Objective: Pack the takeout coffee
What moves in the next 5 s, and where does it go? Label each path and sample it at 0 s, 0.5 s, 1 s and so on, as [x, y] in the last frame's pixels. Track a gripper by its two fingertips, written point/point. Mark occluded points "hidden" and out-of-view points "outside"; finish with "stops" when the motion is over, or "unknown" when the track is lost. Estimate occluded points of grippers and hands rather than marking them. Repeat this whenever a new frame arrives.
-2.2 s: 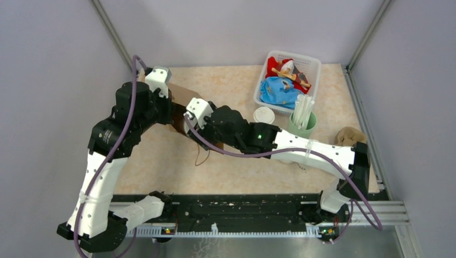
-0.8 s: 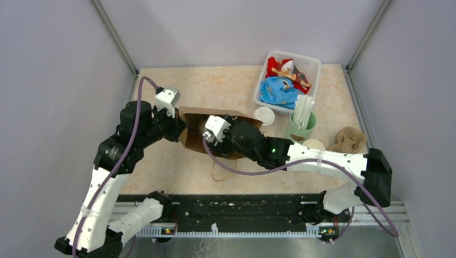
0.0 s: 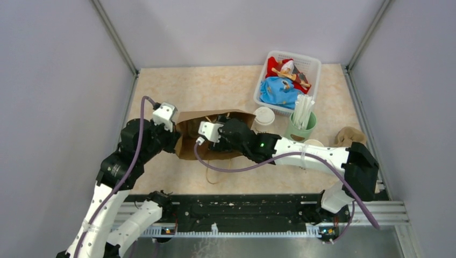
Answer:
brown paper bag: [214, 135] [210, 137] [211, 134] [210, 131] [209, 129] [207, 126] [206, 126] [204, 128] [202, 130] [203, 136] [202, 142]
robot's left gripper: [181, 133]/[181, 133] [177, 138]/[177, 138] [180, 139]/[180, 139] [181, 138]/[181, 138] [181, 138]/[181, 138] [181, 135]/[181, 135] [177, 142]/[177, 142] [172, 141]/[172, 141] [170, 139]/[170, 139] [169, 135]/[169, 135] [167, 131]/[167, 131]
robot's right gripper: [221, 136]/[226, 120] [224, 137]/[228, 121] [224, 132]/[228, 116] [220, 131]/[224, 116] [220, 133]/[225, 118] [216, 134]/[221, 118] [212, 144]/[217, 129] [209, 143]/[215, 128] [208, 150]/[218, 131] [212, 157]/[222, 136] [211, 159]/[220, 137]

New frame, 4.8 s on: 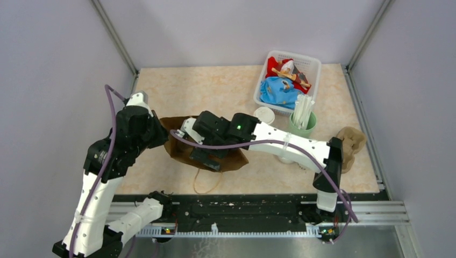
brown paper bag: [203, 143] [202, 141] [200, 136] stops
white lidded coffee cup with black lettering: [264, 119] [264, 119] [264, 119] [264, 119] [264, 119] [264, 119] [264, 119] [265, 119] [265, 119] [265, 119] [266, 109]
robot's right gripper: [211, 163]/[219, 141] [209, 159]/[219, 138] [223, 99]/[246, 82] [254, 107]/[275, 101] [256, 115]/[276, 109] [257, 118]/[275, 113] stops

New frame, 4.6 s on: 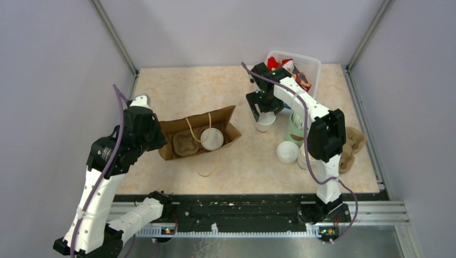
brown paper bag: [199, 134] [201, 136] [202, 138] [203, 143] stops
white lidded coffee cup with black lettering: [265, 119] [266, 106] [266, 94] [229, 92] [183, 140] [186, 149] [197, 156] [209, 152] hidden hidden hidden
robot's left gripper: [164, 137]/[164, 137] [165, 137]/[165, 137] [166, 136]/[166, 136] [167, 131]/[167, 131] [166, 132]/[166, 132] [166, 133]/[166, 133] [166, 133]/[166, 133] [167, 134]/[167, 134] [167, 135]/[167, 135] [170, 136]/[170, 136] [173, 138]/[173, 138]
robot's right gripper: [259, 120]/[275, 114] [259, 119]/[275, 113] [263, 110]/[280, 105] [237, 101]/[252, 85] [195, 153]/[204, 130] [202, 160]/[210, 138] [211, 152]/[218, 137] [208, 150]/[217, 135] [206, 162]/[214, 150] [204, 160]/[220, 145] [202, 155]/[221, 140]

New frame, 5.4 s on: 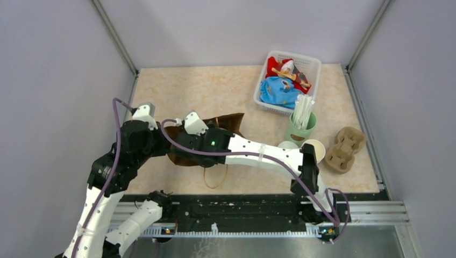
brown paper bag: [204, 140] [204, 136] [205, 135] [209, 131] [209, 127] stops
white lidded coffee cup with black lettering: hidden [211, 132] [203, 126] [200, 101] [207, 74] [212, 69] [220, 66] [225, 68] [229, 71] [230, 75] [229, 76]
robot's left gripper: [172, 139]/[172, 139] [172, 140]/[172, 140] [178, 138]/[178, 138] [180, 137]/[180, 137] [176, 127]/[181, 125] [163, 114]/[183, 104] [184, 74]/[188, 64] [200, 71]/[199, 57] [207, 74]/[206, 62] [209, 78]/[207, 67] [207, 84]/[205, 73]
robot's right gripper: [208, 148]/[220, 140] [205, 147]/[218, 136] [206, 118]/[215, 114] [204, 95]/[206, 98] [217, 59]/[221, 62] [219, 64]/[223, 65] [231, 60]/[232, 61] [239, 64]/[236, 62] [240, 66]/[236, 65] stops

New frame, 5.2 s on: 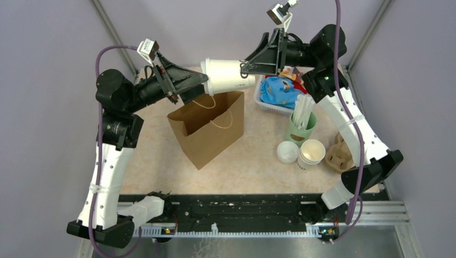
white lidded coffee cup with black lettering: [228, 76] [227, 77] [226, 79] [226, 81] [226, 83] [226, 87] [225, 90] [217, 90] [198, 92] [187, 110] [185, 115]
robot's left gripper: [209, 86]/[206, 75] [210, 87]/[207, 76] [210, 88]/[207, 77] [210, 89]/[208, 80] [210, 92]/[208, 84] [209, 96]/[208, 89] [208, 99]/[208, 92] [200, 91]/[205, 86] [175, 99]/[191, 101] [163, 114]/[182, 117] [165, 116]/[185, 118]
robot's right gripper: [239, 69]/[236, 68] [237, 70]/[234, 69] [237, 72]/[233, 71] [237, 75]/[234, 73] [237, 77]/[233, 76] [237, 82]/[233, 81] [234, 81]/[234, 81] [246, 70]/[255, 74] [232, 87]/[252, 86] [232, 99]/[252, 102] [234, 101]/[243, 102]

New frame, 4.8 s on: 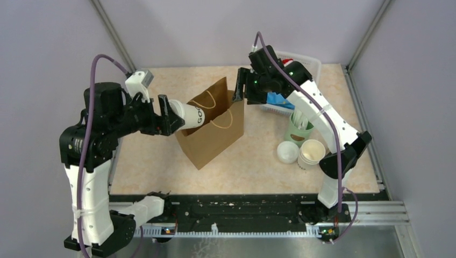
brown paper bag: [209, 125] [207, 125] [202, 127] [202, 127] [200, 131] stops
white lidded coffee cup: hidden [219, 125] [215, 127] [214, 127] [210, 128] stops
white lidded coffee cup with black lettering: [184, 115] [189, 113] [193, 110] [202, 115] [199, 125] [195, 130] [196, 132] stops
robot's left gripper: [163, 118]/[183, 120] [169, 114]/[189, 116] [177, 110]/[196, 113] [187, 116]/[208, 122] [188, 126]/[208, 132] [184, 125]/[205, 130] [184, 128]/[205, 132] [184, 130]/[204, 134] stops
robot's right gripper: [234, 100]/[247, 102] [233, 102]/[237, 102] [231, 101]/[233, 101] [230, 101]/[233, 101] [224, 97]/[226, 97] [216, 97]/[218, 96] [215, 88]/[229, 77] [211, 95]/[220, 82] [209, 95]/[216, 84] [207, 93]/[211, 84] [210, 86]/[210, 86]

